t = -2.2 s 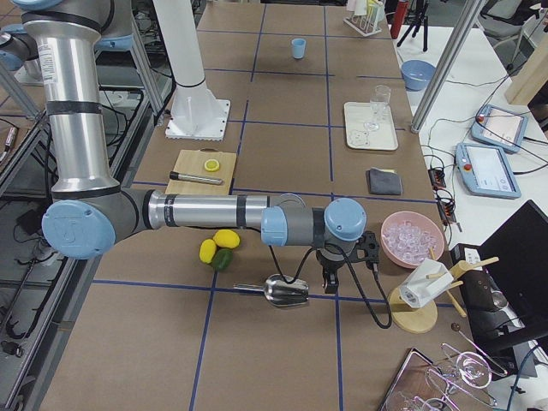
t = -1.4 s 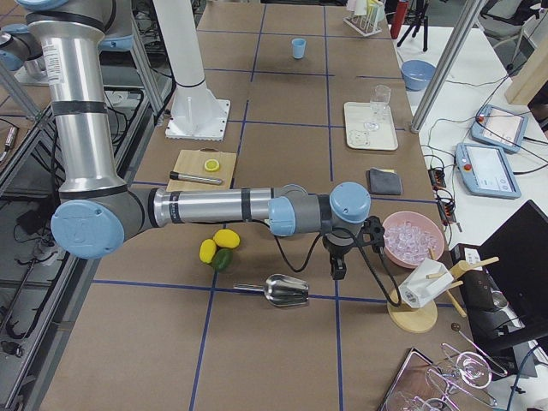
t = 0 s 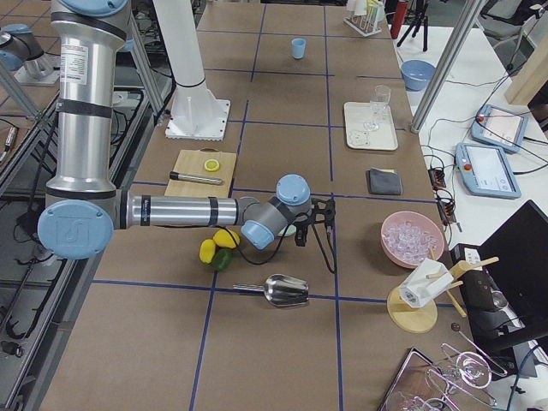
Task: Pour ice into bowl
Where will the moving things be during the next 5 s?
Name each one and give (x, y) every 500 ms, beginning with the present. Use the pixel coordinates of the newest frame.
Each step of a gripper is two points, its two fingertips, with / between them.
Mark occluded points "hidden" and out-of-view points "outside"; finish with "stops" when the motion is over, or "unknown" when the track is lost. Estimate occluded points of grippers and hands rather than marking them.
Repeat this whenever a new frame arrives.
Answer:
pale green bowl: (284, 223) (284, 223) (284, 223) (290, 210) (298, 190) (305, 168) (309, 124) (300, 103) (295, 93) stops
robot's left gripper: outside/(307, 2) (304, 0)/(303, 7) (305, 1)/(303, 9) (303, 7)/(301, 15) (295, 20)/(294, 27) (286, 34)/(286, 41) (285, 39)/(285, 47) (287, 46)/(287, 54) (289, 45)/(290, 54) (295, 39)/(296, 48) (297, 42)/(298, 51)
robot's right gripper: (307, 215)/(304, 240) (288, 218)/(286, 241) (283, 228)/(282, 245) (282, 233)/(281, 235) (285, 217)/(285, 218) (303, 179)/(303, 181) (303, 135)/(302, 136) (293, 111)/(293, 112) (290, 101)/(290, 102) (294, 98)/(294, 99) (290, 100)/(290, 101)

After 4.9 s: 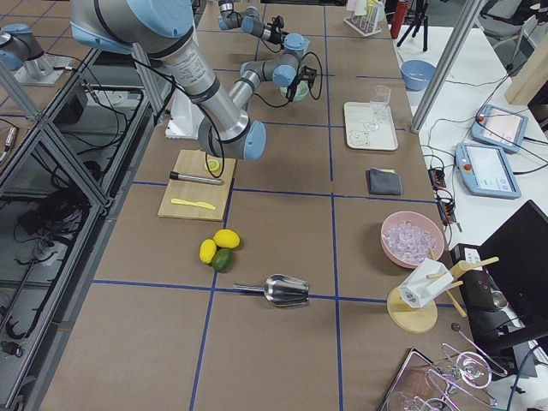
light blue cup: (301, 46) (301, 46) (301, 46) (301, 46) (301, 46) (307, 41) (311, 36) (311, 36) (310, 38) (308, 43) (304, 49)
robot's left gripper: (297, 41)/(298, 50) (297, 43)/(299, 53) (299, 43)/(300, 53) (301, 44)/(303, 53) (303, 45)/(305, 54) (309, 43)/(309, 50) (316, 36)/(315, 44) (317, 36)/(314, 44) (318, 38)/(314, 49) (318, 42)/(314, 54) (309, 48)/(305, 61)
robot's right gripper: (291, 100)/(291, 101) (289, 101)/(288, 102) (287, 102)/(287, 102) (287, 102)/(287, 103) (286, 102)/(286, 103) (286, 101)/(286, 102) (290, 101)/(290, 104) (297, 91)/(294, 104) (302, 88)/(298, 104) (304, 100)/(300, 117) (305, 103)/(300, 120)

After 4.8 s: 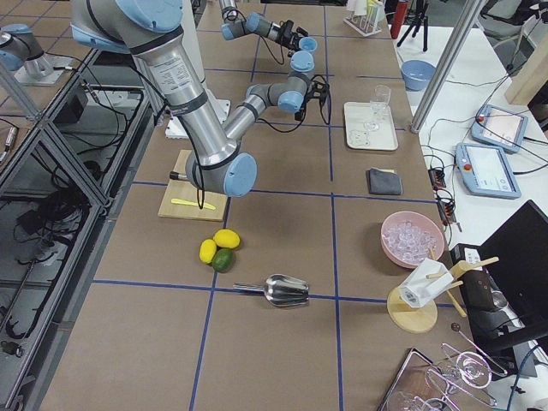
light blue cup: (307, 45) (302, 53) (297, 60) (295, 63) (295, 65) (295, 66) (294, 62) (292, 57) (290, 53) (294, 45) (299, 37)
robot's left gripper: (314, 45)/(309, 57) (306, 53)/(301, 66) (303, 59)/(299, 72) (304, 60)/(300, 70) (304, 59)/(300, 67) (302, 61)/(297, 66) (301, 61)/(297, 66) (301, 51)/(296, 59) (300, 47)/(293, 59) (304, 47)/(297, 60) (308, 40)/(302, 52)

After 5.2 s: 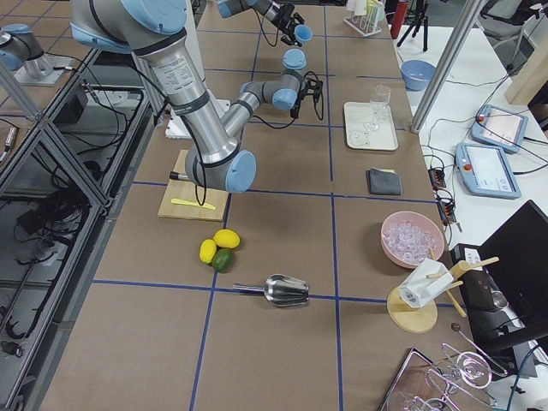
light blue cup: (301, 33) (301, 33) (302, 34) (303, 35) (303, 37) (304, 37) (305, 37) (306, 36) (304, 39) (303, 42) (301, 44)
pale green bowl: (289, 93) (289, 93) (289, 93) (289, 93) (289, 92) (291, 91) (294, 90) (297, 90) (301, 99) (304, 108) (306, 120)
robot's right gripper: (301, 100)/(297, 117) (296, 92)/(292, 108) (290, 90)/(286, 105) (288, 97)/(285, 108) (288, 102)/(288, 102) (289, 99)/(289, 99) (293, 94)/(293, 95) (296, 101)/(295, 102) (299, 113)/(299, 114) (303, 118)/(302, 119) (304, 131)/(304, 132)

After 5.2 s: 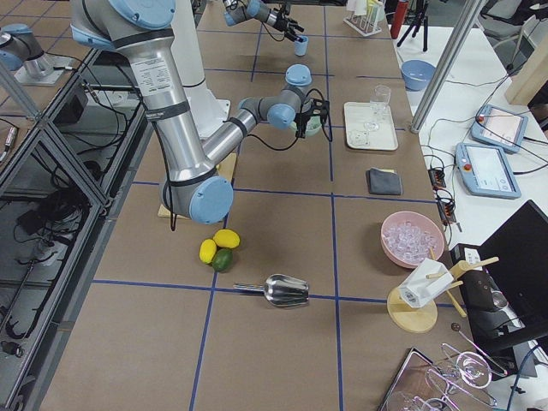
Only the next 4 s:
pale green bowl: (307, 125) (302, 150) (297, 180) (295, 208) (297, 226) (297, 226) (297, 226) (297, 226) hidden
robot's left gripper: (304, 31)/(303, 41) (310, 21)/(307, 32) (322, 6)/(316, 17) (324, 0)/(318, 12) outside/(318, 9) outside/(323, 5) outside outside outside
robot's right gripper: (303, 136)/(303, 137) (294, 161)/(294, 162) (290, 193)/(290, 194) (294, 221)/(294, 222) (300, 229)/(300, 243) (309, 236)/(313, 261) (310, 243)/(316, 272) (307, 255)/(312, 285) (306, 258)/(310, 288)

